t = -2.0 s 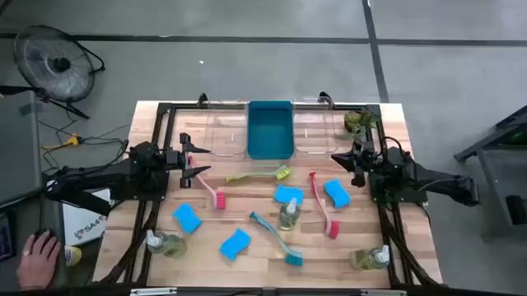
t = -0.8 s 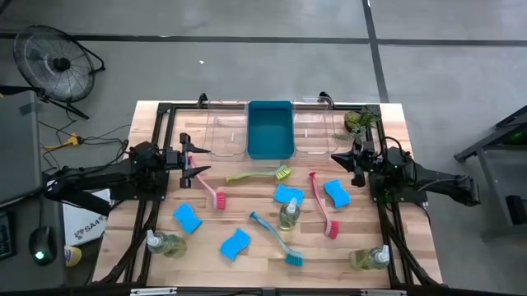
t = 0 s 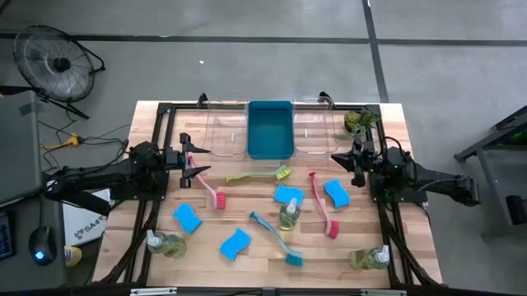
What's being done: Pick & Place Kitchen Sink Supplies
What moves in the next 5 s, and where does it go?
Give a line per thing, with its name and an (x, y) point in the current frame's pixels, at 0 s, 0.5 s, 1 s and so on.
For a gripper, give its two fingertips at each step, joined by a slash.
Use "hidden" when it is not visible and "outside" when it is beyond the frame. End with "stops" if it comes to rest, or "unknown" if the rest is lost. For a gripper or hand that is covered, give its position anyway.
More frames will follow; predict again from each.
robot's right gripper: (331, 156)/(331, 156) (331, 156)/(331, 156) (331, 156)/(331, 156) (331, 157)/(331, 157) (332, 163)/(332, 163) (334, 163)/(334, 161) (346, 166)/(347, 164) (357, 173)/(359, 171) (359, 188)/(362, 187) (360, 202)/(365, 198) (382, 228)/(392, 224)

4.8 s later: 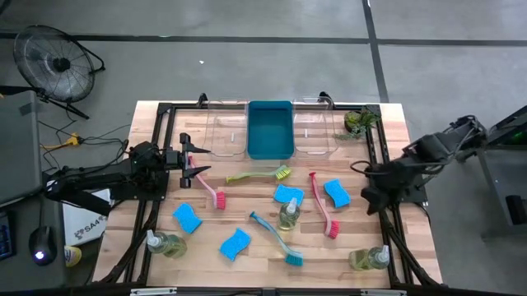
robot's right gripper: (369, 217)/(378, 213) (391, 233)/(403, 230) (372, 234)/(383, 232) (374, 231)/(377, 221) (403, 238)/(400, 224) (415, 246)/(410, 230) (404, 261)/(400, 243) (394, 272)/(390, 249) (387, 271)/(379, 249) (376, 273)/(366, 251) (377, 272)/(367, 253)

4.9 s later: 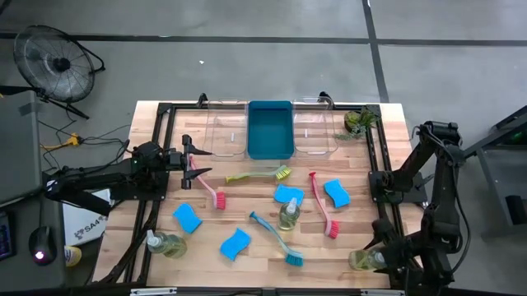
soap pump bottle: (368, 259) (366, 253) (364, 247) (362, 242) (353, 187) (343, 132) (329, 119) (315, 105) (308, 101) stops
robot's right gripper: (376, 273)/(366, 253) (375, 271)/(367, 254) (370, 267)/(364, 251) (363, 249)/(359, 234) (348, 207)/(347, 192) (332, 138)/(339, 126) (311, 102)/(320, 94) (300, 92)/(310, 87) (299, 92)/(309, 88) (300, 95)/(309, 91) (299, 97)/(308, 93)

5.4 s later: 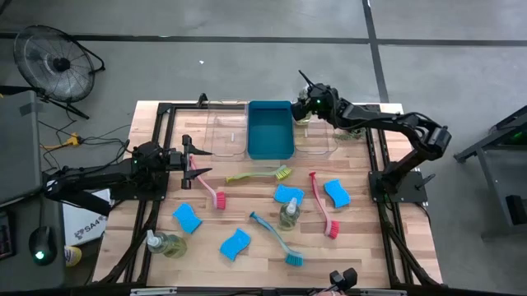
soap pump bottle: (305, 105) (303, 108) (304, 108) (306, 109) (313, 114) (316, 115) (306, 110) stops
robot's right gripper: (297, 98)/(307, 94) (295, 101)/(304, 96) (294, 104)/(305, 98) (298, 104)/(310, 97) (312, 112)/(325, 104) (310, 110)/(322, 102) (299, 107)/(312, 100) (298, 109)/(312, 99) (303, 113)/(318, 103) (306, 127)/(319, 114) (310, 154)/(319, 139)

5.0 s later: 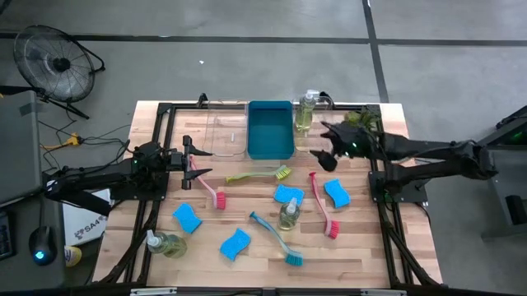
soap pump bottle: (289, 215) (289, 215) (288, 215) (287, 215) (286, 210) (284, 205) (282, 199) (296, 181) (312, 163) (319, 150) (321, 147)
robot's right gripper: (309, 152)/(318, 137) (315, 190)/(316, 170) (311, 212)/(309, 190) (290, 225)/(288, 202) (277, 229)/(276, 207) (272, 218)/(274, 204) (269, 205)/(273, 193) (282, 170)/(292, 161) (302, 148)/(312, 140) (305, 139)/(317, 132) (307, 133)/(319, 127)

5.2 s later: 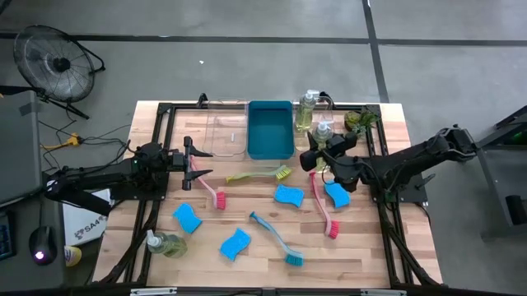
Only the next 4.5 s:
soap pump bottle: (321, 146) (323, 139) (327, 131) (334, 123) (330, 117) (320, 117) (322, 122) (328, 120) (331, 116) (324, 110)
robot's right gripper: (308, 131)/(320, 126) (313, 125)/(325, 122) (314, 112)/(327, 108) (324, 108)/(336, 105) (319, 99)/(330, 96) (302, 109)/(311, 103) (309, 109)/(318, 105) (319, 105)/(329, 101) (323, 100)/(333, 98) (316, 94)/(326, 92)

